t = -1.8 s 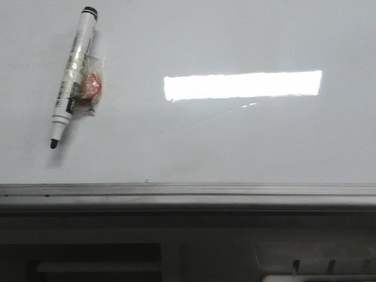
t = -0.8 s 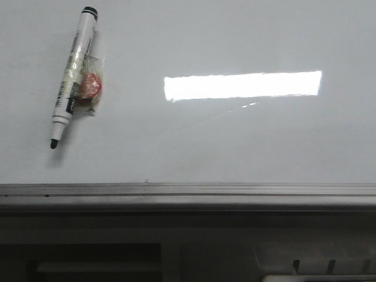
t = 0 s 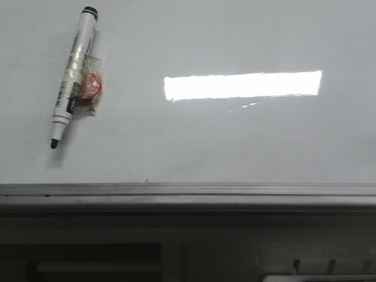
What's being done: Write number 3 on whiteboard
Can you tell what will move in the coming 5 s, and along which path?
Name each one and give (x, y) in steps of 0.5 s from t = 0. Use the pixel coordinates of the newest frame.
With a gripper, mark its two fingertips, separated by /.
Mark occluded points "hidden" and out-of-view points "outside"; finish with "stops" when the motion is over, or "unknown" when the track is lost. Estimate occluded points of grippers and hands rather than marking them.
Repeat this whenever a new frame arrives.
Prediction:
left gripper: outside outside outside outside outside (64, 94)/(46, 100) (35, 3)/(11, 19) (33, 9)/(6, 28) (26, 18)/(3, 34) outside outside

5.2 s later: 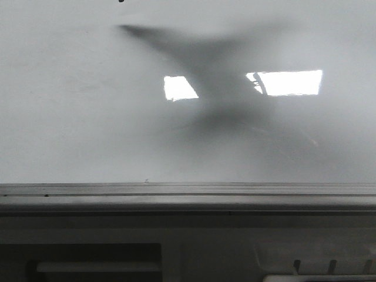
white marker with taped red magnet: hidden (176, 0) (197, 0) (183, 20) (219, 8) (197, 103) hidden hidden hidden hidden hidden
right gripper: outside outside outside (187, 2)/(207, 8) outside (204, 72)/(224, 83) outside outside outside outside outside

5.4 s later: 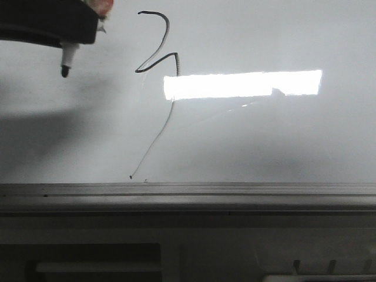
white marker with taped red magnet: (81, 7) (76, 24) (73, 32) stops
left gripper: (95, 31)/(75, 41) (90, 52)/(71, 61) (98, 56)/(66, 69) (109, 51)/(62, 69) outside outside outside outside outside outside outside

